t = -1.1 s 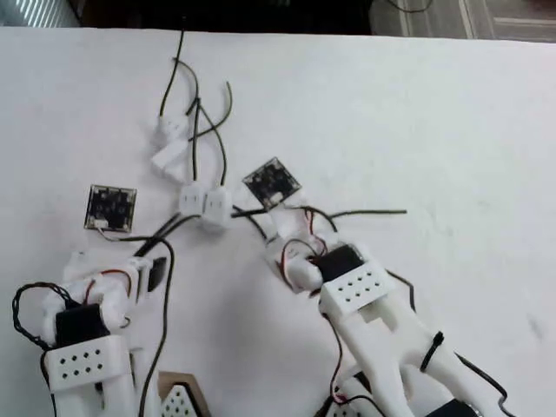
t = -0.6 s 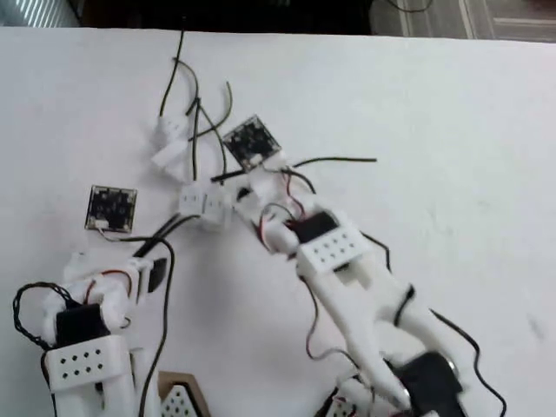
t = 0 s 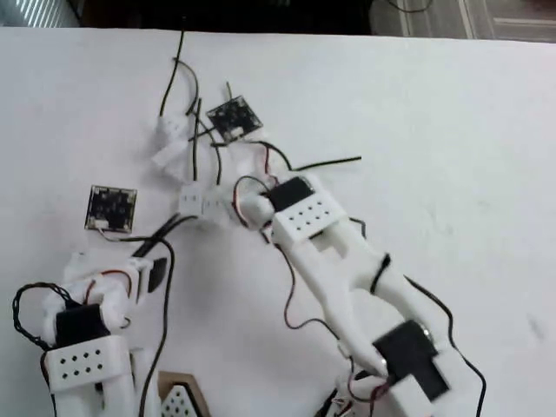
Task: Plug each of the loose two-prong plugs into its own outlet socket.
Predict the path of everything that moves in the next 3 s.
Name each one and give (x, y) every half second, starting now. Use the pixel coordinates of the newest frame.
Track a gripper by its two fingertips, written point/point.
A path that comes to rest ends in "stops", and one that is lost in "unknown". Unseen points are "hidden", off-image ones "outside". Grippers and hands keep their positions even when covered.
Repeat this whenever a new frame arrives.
left gripper: (142, 267)/(121, 263) (147, 261)/(128, 259) (152, 256)/(136, 254) (160, 261)/(145, 259) (168, 273)/(154, 270) (171, 278)/(158, 275) (171, 278)/(158, 275)
right gripper: (238, 197)/(263, 182) (277, 227)/(301, 216) (317, 257)/(338, 250) (333, 276)/(352, 271) (335, 289)/(351, 284) (335, 294)/(351, 289) (335, 294)/(351, 289)

